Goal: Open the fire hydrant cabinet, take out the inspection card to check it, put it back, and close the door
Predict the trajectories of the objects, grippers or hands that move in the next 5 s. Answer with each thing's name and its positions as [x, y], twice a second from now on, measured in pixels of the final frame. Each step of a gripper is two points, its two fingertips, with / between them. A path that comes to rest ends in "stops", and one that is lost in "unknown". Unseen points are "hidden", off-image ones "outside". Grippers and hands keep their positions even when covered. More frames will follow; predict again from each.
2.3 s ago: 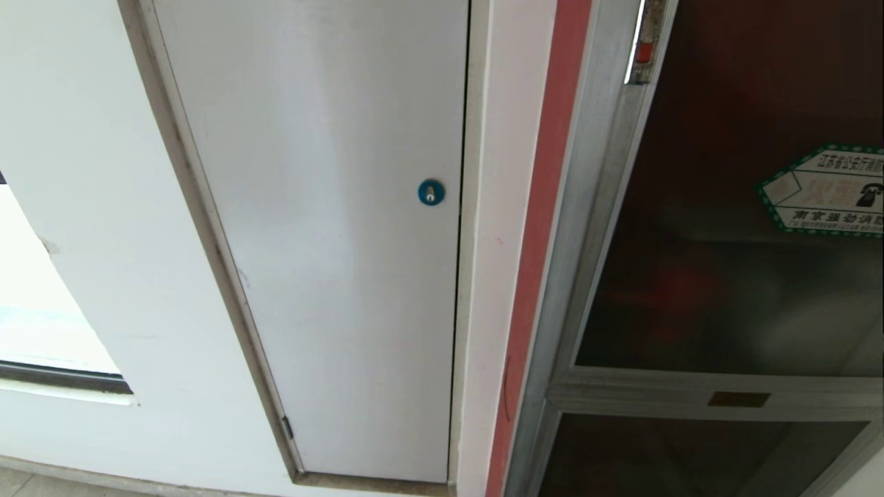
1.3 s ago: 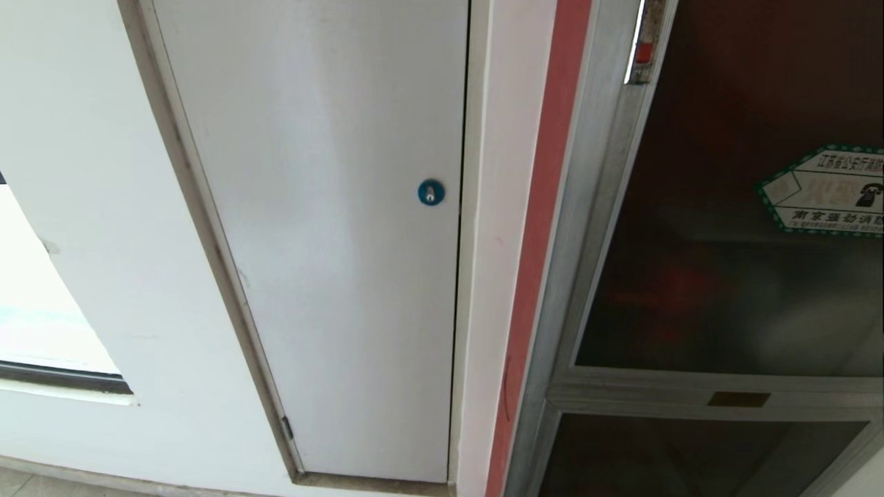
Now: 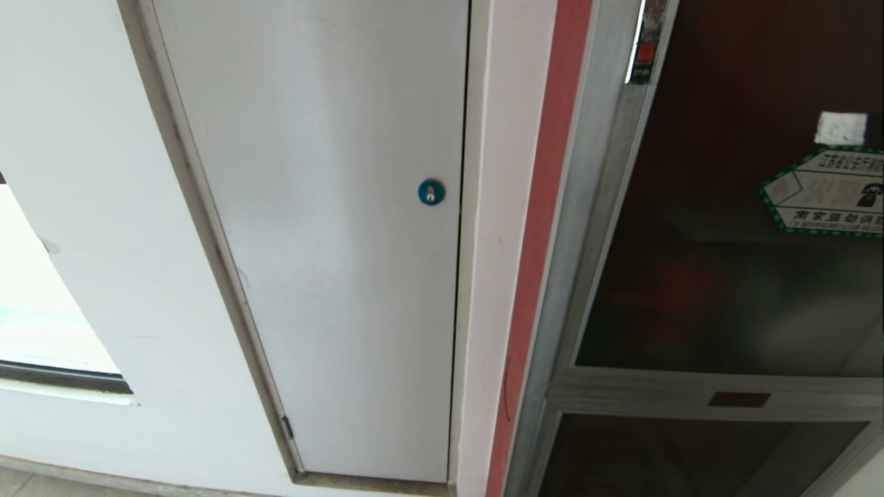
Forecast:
robot's right gripper: [806, 123]/[807, 123] [681, 52]/[682, 53] [649, 50]/[651, 50] [645, 65]/[646, 65] [639, 70]/[640, 71] [640, 85]/[641, 86] [652, 78]/[654, 79] [689, 37]/[690, 38] [665, 33]/[666, 34] [646, 43]/[647, 44] [645, 50]/[647, 51]

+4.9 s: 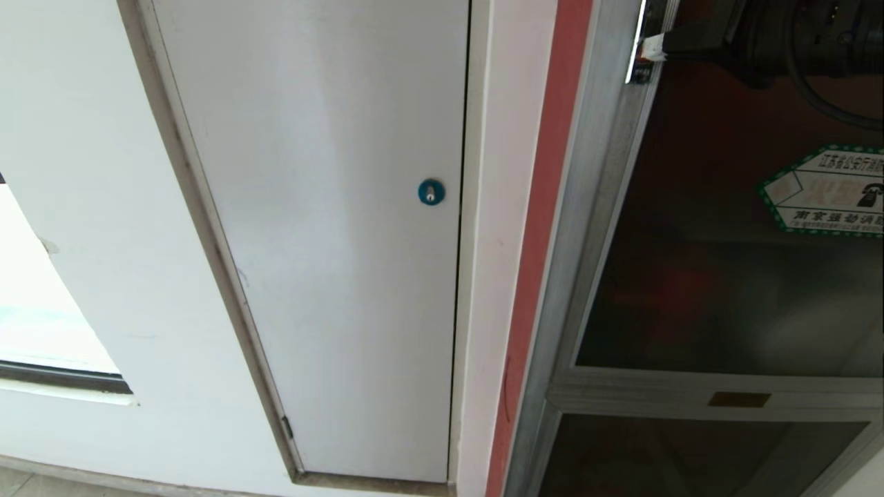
robot's right gripper: [646, 51]/[647, 52] [640, 58]/[642, 59] [638, 70]/[639, 71] [649, 83]/[650, 84] [649, 120]/[651, 120] [652, 73]/[655, 73] [646, 64]/[648, 64] [654, 54]/[656, 54] [640, 51]/[691, 54] [616, 37]/[701, 36] [609, 34]/[707, 29]

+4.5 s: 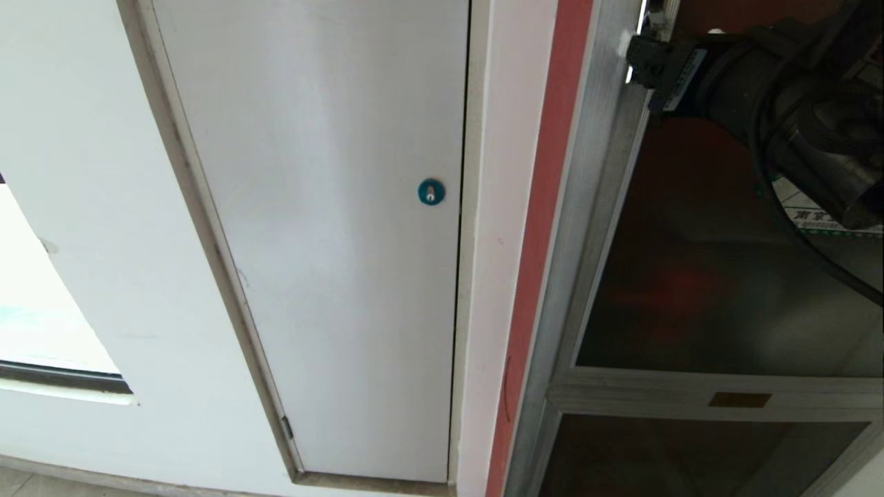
glass cabinet door: [753, 193] [753, 193] [753, 193] [753, 193] [753, 193] [754, 193] [756, 194] [760, 197] [764, 202] stops
robot's right gripper: [618, 39]/[701, 38] [609, 33]/[707, 28] [612, 26]/[715, 21] [618, 27]/[700, 23] [653, 28]/[662, 28] [656, 30]/[665, 29] [670, 23]/[679, 23] [698, 9]/[708, 9] [726, 4]/[736, 4] [732, 19]/[743, 19] [721, 25]/[754, 24]

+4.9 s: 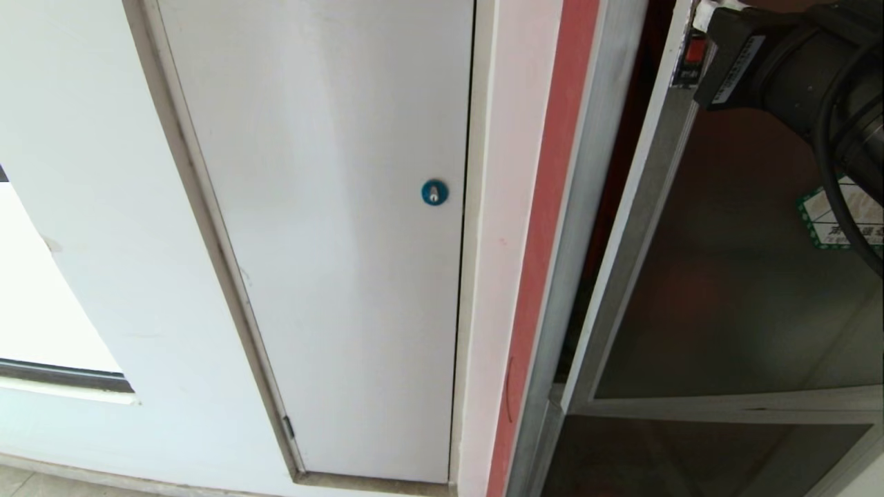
robot's right gripper: [729, 25]/[744, 25] [697, 21]/[775, 19] [678, 28]/[782, 24] [737, 59]/[815, 55] outside outside outside outside outside outside outside

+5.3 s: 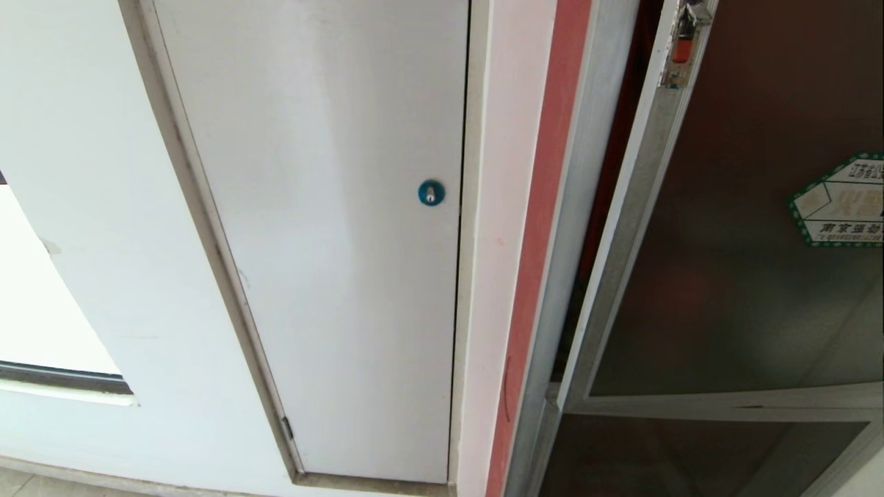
robot's left gripper: outside outside outside [102, 395]/[103, 398] [342, 301]/[342, 303] [465, 276]/[466, 277] [524, 275]/[526, 276] [546, 279]/[548, 280] [561, 283]/[563, 283] [576, 285]/[578, 286] [595, 295]/[597, 296]

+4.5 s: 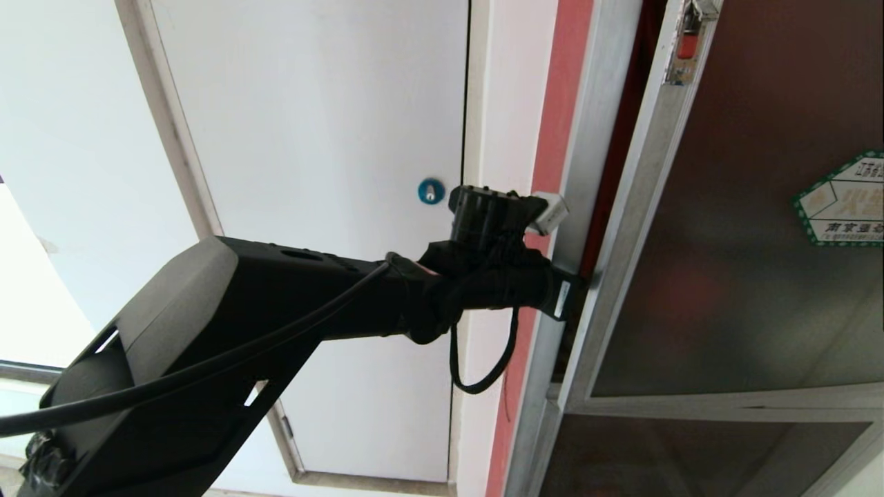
glass cabinet door: [767, 206] [775, 220] [789, 244] [811, 300] [833, 380] [852, 441] [870, 479] stops
robot's left gripper: [577, 285]/[579, 286] [596, 296]/[599, 297] [626, 308]/[629, 310] [688, 336]/[692, 338] [749, 371]/[754, 374] [802, 420]/[807, 424] [850, 458]/[855, 463] [875, 471]/[880, 476] outside [633, 363]/[637, 366] [407, 324]/[409, 325]

